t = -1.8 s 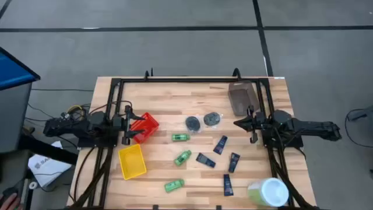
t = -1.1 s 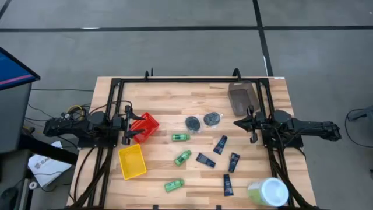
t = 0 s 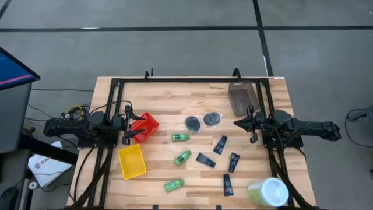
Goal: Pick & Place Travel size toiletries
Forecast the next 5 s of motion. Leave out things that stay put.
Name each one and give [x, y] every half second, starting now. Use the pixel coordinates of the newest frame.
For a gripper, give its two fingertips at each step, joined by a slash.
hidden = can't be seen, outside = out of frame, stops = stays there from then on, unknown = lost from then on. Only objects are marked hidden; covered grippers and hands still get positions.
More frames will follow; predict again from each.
dark blue tube: [220, 145] [220, 145] [220, 145] [220, 145] [220, 145] [220, 145] [220, 145] [221, 136] [222, 124] [228, 102] hidden
robot's right gripper: [234, 123]/[234, 123] [234, 123]/[234, 123] [235, 121]/[235, 121] [241, 108]/[241, 107] [224, 130]/[222, 120] [226, 144]/[220, 136] [227, 146]/[221, 139] [227, 144]/[224, 140] [223, 138]/[222, 133] [227, 106]/[229, 102] [236, 99]/[240, 97]

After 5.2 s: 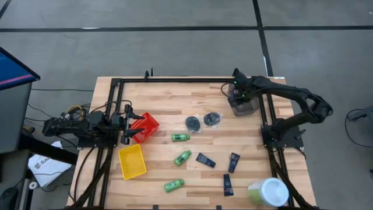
dark blue tube: [234, 162] [234, 162] [234, 162] [234, 162] [234, 162] [233, 162] [232, 163] [231, 162] [228, 151] [223, 134] [223, 101]
robot's right gripper: [237, 101]/[241, 100] [236, 106]/[241, 104] [230, 98]/[236, 95] [233, 136]/[242, 133] [231, 158]/[244, 158] [226, 164]/[238, 165] [225, 165]/[236, 167] [227, 159]/[234, 159] [226, 155]/[231, 154] [220, 135]/[224, 135] [220, 100]/[223, 100]

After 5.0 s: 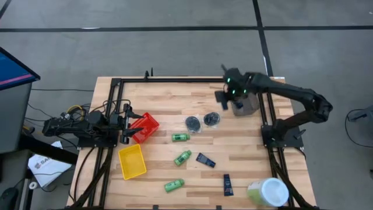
dark blue tube: [223, 101] [241, 90] [242, 89] [244, 89] [245, 89] stops
robot's right gripper: [220, 100]/[223, 100] [237, 89]/[241, 89] [243, 93]/[247, 91] [244, 94]/[249, 92] [242, 95]/[250, 92] [229, 107]/[238, 104] [225, 156]/[234, 153] [225, 186]/[234, 182] [222, 189]/[231, 185] [225, 187]/[229, 184] [219, 172]/[223, 170]

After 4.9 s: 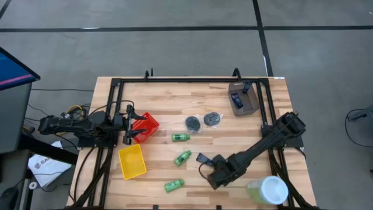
robot's right gripper: [220, 179]/[224, 176] [221, 134]/[225, 131] [228, 100]/[233, 99] [236, 97]/[241, 96] [238, 98]/[242, 97] [233, 100]/[237, 99] [233, 100]/[238, 98] [234, 99]/[241, 96] [221, 99]/[228, 95] [212, 150]/[217, 140] [206, 171]/[208, 158]

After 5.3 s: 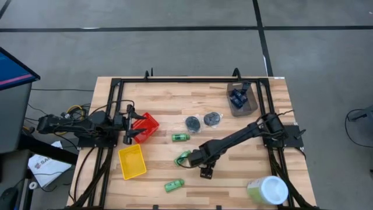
robot's right gripper: [207, 171]/[209, 159] [207, 169]/[209, 160] [208, 166]/[209, 161] [207, 155]/[208, 150] [221, 115]/[223, 112] [237, 100]/[241, 97] [243, 99]/[247, 98] [242, 99]/[246, 98] [242, 104]/[247, 102] [240, 101]/[248, 99] [234, 96]/[241, 93]

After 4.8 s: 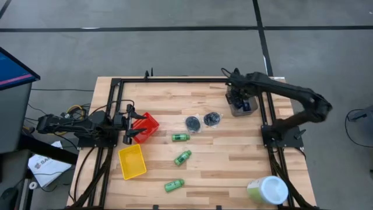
robot's left gripper: [147, 118]/[146, 128] [147, 118]/[146, 128] [146, 117]/[145, 127] [146, 117]/[145, 127] [147, 118]/[143, 125] [146, 117]/[142, 124] [145, 117]/[141, 123] [135, 98]/[131, 103] [168, 103]/[170, 112] [189, 122]/[191, 133] [188, 129]/[190, 141]
robot's right gripper: [236, 97]/[244, 95] [233, 95]/[236, 92] [251, 99]/[251, 99] [263, 104]/[263, 104] [246, 114]/[246, 114] [237, 122]/[237, 122] [235, 124]/[235, 124] stops

